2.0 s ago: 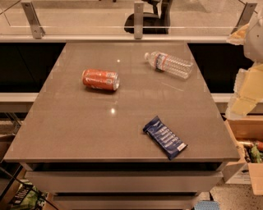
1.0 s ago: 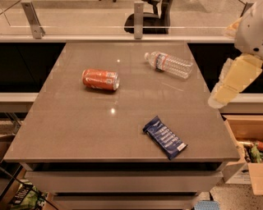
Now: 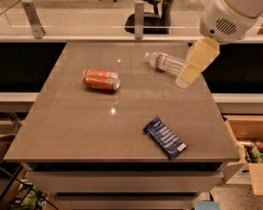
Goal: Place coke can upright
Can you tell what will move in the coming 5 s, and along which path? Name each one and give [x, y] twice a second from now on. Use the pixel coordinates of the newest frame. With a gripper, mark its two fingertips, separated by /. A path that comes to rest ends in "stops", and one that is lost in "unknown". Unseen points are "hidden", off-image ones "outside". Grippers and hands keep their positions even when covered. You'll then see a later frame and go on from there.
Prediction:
robot gripper: [181, 84]/[202, 25] [170, 81]/[189, 25] [163, 82]/[180, 26] [155, 80]/[169, 26] [145, 82]/[157, 29] [134, 85]/[144, 33] [124, 87]/[133, 37] [117, 90]/[125, 42] [109, 94]/[117, 47] [102, 96]/[108, 50] [96, 93]/[101, 50]

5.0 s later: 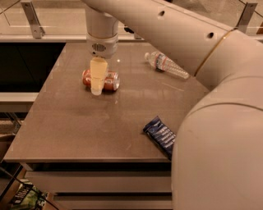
robot gripper: [96, 93]/[101, 50] [94, 90]/[98, 48] [92, 91]/[97, 49] [91, 93]/[97, 54] [89, 95]/[95, 56] [91, 95]/[97, 59] [95, 90]/[98, 70] [95, 88]/[98, 71] [95, 87]/[98, 71] [95, 87]/[98, 70] [97, 86]/[100, 69]

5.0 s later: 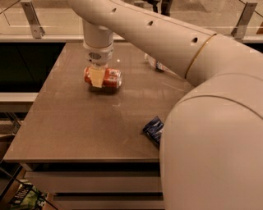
red coke can: [103, 77] [106, 73] [108, 65] [110, 56] [111, 46] [111, 46] [111, 45] [110, 45] [111, 48] [110, 54] [108, 58]
robot gripper: [97, 86]/[100, 69] [100, 82]/[104, 64] [102, 74]/[106, 57] [103, 65]/[107, 48] [104, 56]/[108, 39] [104, 56]/[108, 39] [103, 55]/[108, 38] [103, 54]/[108, 37] [103, 55]/[109, 38] [101, 60]/[107, 43] [100, 63]/[106, 46]

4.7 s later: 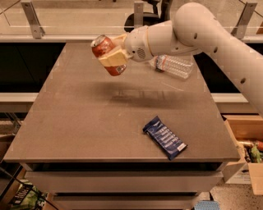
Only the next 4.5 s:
red coke can: [109, 55] [108, 59] [108, 62] [107, 65] [107, 68] [107, 68] [107, 68] stops
robot gripper: [101, 61]/[107, 44] [100, 64]/[106, 47] [99, 67]/[106, 50] [100, 69]/[106, 54] [100, 71]/[106, 57] [99, 71]/[106, 57] [99, 71]/[106, 57] [98, 72]/[106, 57] [97, 73]/[106, 57] [97, 74]/[106, 57]

